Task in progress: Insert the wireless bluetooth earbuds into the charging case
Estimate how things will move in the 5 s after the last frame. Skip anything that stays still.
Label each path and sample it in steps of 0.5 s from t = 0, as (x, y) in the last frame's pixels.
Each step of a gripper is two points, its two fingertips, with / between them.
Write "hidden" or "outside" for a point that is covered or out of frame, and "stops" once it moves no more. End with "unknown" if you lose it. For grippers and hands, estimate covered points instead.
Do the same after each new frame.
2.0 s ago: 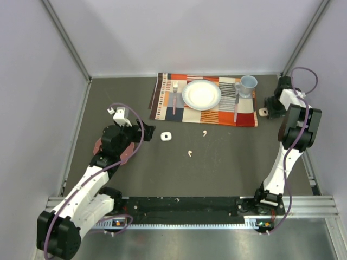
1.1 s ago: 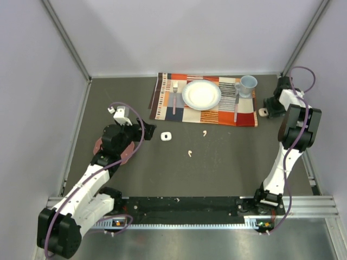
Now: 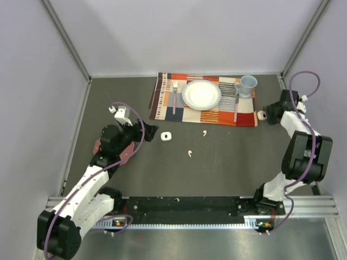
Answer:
beige earbud charging case: (262, 115) (254, 117) (228, 124) (205, 126) (199, 127) (196, 126) stops
robot's left gripper: (144, 125)/(157, 126) (144, 122)/(157, 123) (165, 129)/(175, 135) (183, 130)/(193, 142) (188, 128)/(198, 137) (191, 130)/(200, 137) (193, 130)/(200, 136) (197, 129)/(203, 134) (197, 128)/(204, 134) stops
robot's right gripper: (265, 112)/(267, 118) (257, 113)/(259, 120) (230, 119)/(232, 125) (207, 121)/(209, 126) (199, 120)/(201, 125) stops

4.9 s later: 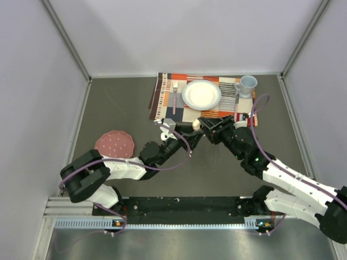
beige earbud charging case: (196, 125) (196, 124) (196, 124) (196, 124) (191, 124) (186, 131) (183, 136) (183, 137) (184, 138) (183, 143) (173, 138)
robot's left gripper: (198, 126)/(204, 131) (200, 125)/(205, 130) (199, 124)/(205, 128) (200, 124)/(204, 126) (196, 126)/(200, 129) (187, 128)/(189, 133) (185, 136)/(187, 141) (185, 137)/(187, 142) (187, 138)/(188, 143) (186, 145)/(187, 150) (180, 141)/(181, 146)
robot's right gripper: (200, 119)/(201, 124) (200, 119)/(201, 124) (200, 119)/(201, 124) (200, 119)/(201, 124) (200, 116)/(206, 128) (186, 116)/(196, 120) (187, 133)/(196, 131) (187, 140)/(198, 133) (186, 140)/(197, 133) (185, 131)/(196, 125) (191, 122)/(204, 120)

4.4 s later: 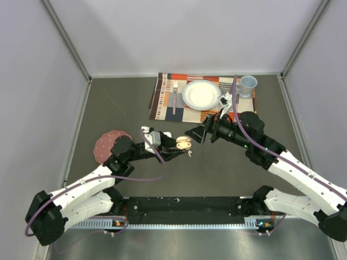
beige earbud charging case: (184, 143) (174, 139) (165, 135) (160, 135) (156, 135) stops
robot's left gripper: (186, 145)/(187, 150) (181, 142)/(182, 147) (168, 136)/(170, 141) (164, 136)/(167, 141) (161, 135)/(164, 140) stops
robot's right gripper: (185, 131)/(197, 125) (189, 124)/(201, 121) (206, 120)/(221, 121) (205, 124)/(219, 124) (202, 126)/(214, 126) (203, 129)/(214, 131) (203, 128)/(212, 130) (202, 130)/(210, 132) (203, 131)/(209, 132) (204, 131)/(208, 132) (204, 131)/(207, 131)

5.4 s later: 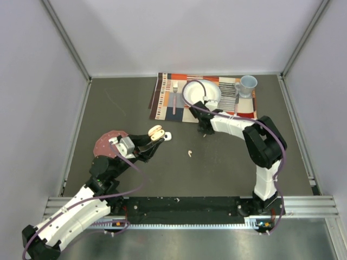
beige earbud charging case: (157, 133) (158, 131) (161, 129) (164, 130) (167, 131) (169, 131) (169, 131) (168, 131) (167, 130) stops
beige wireless earbud: (205, 134) hidden hidden hidden hidden (175, 128) (174, 125) (171, 127) (168, 127) (167, 128) (165, 130)
robot's left gripper: (160, 133)/(164, 138) (161, 132)/(165, 136) (165, 131)/(168, 135) (171, 135)/(174, 139) (173, 134)/(175, 138) (173, 134)/(175, 138) (172, 133)/(175, 137) (172, 133)/(175, 137) (170, 132)/(173, 136) stops
robot's right gripper: (204, 131)/(206, 131) (206, 122)/(208, 122) (211, 115)/(214, 115) (200, 117)/(202, 116) (179, 128)/(180, 126) (176, 125)/(177, 123) (174, 124)/(176, 123) (172, 125)/(173, 124) (169, 126)/(171, 124) (167, 127)/(169, 125) (166, 128)/(168, 127)

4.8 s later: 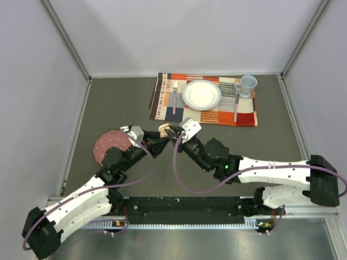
beige earbud charging case: (165, 130) (163, 132) (163, 132) (163, 132) (162, 132) (161, 132) (161, 133) (161, 132) (160, 132) (159, 134) (155, 133)
beige wireless earbud: (165, 129) (164, 131) (165, 130) (164, 130) (164, 130) (163, 131) (163, 131) (163, 132) (163, 133) (163, 135) (158, 134)
robot's left gripper: (168, 132)/(171, 135) (167, 134)/(170, 138) (167, 133)/(170, 137) (167, 132)/(170, 136) (166, 133)/(169, 137) (164, 133)/(168, 137) (164, 133)/(167, 137) (164, 132)/(167, 136) (163, 132)/(167, 136) (163, 134)/(166, 138) (157, 134)/(161, 138)
robot's right gripper: (166, 128)/(168, 126) (165, 129)/(167, 127) (167, 127)/(169, 125) (166, 127)/(168, 125) (165, 127)/(167, 125) (164, 127)/(166, 125) (164, 128)/(166, 126) (159, 134)/(172, 122) (178, 120)/(197, 111) (199, 119)/(215, 119) (193, 146)/(206, 145)

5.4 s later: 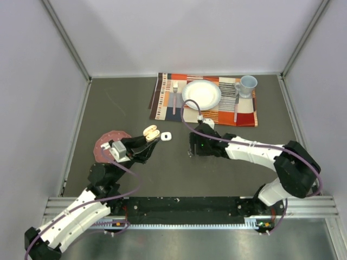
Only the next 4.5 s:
beige wireless earbud: (190, 153) (190, 153) (190, 153) (190, 153) (190, 153) (190, 153) (190, 154) (191, 154) (192, 146) (193, 134)
robot's right gripper: (190, 151)/(203, 151) (187, 147)/(197, 148) (187, 150)/(194, 150) (188, 150)/(193, 150) (187, 150)/(192, 150) (188, 150)/(192, 150) (189, 150)/(192, 151) (190, 150)/(192, 150) (191, 141)/(193, 141) (198, 126)/(199, 126)

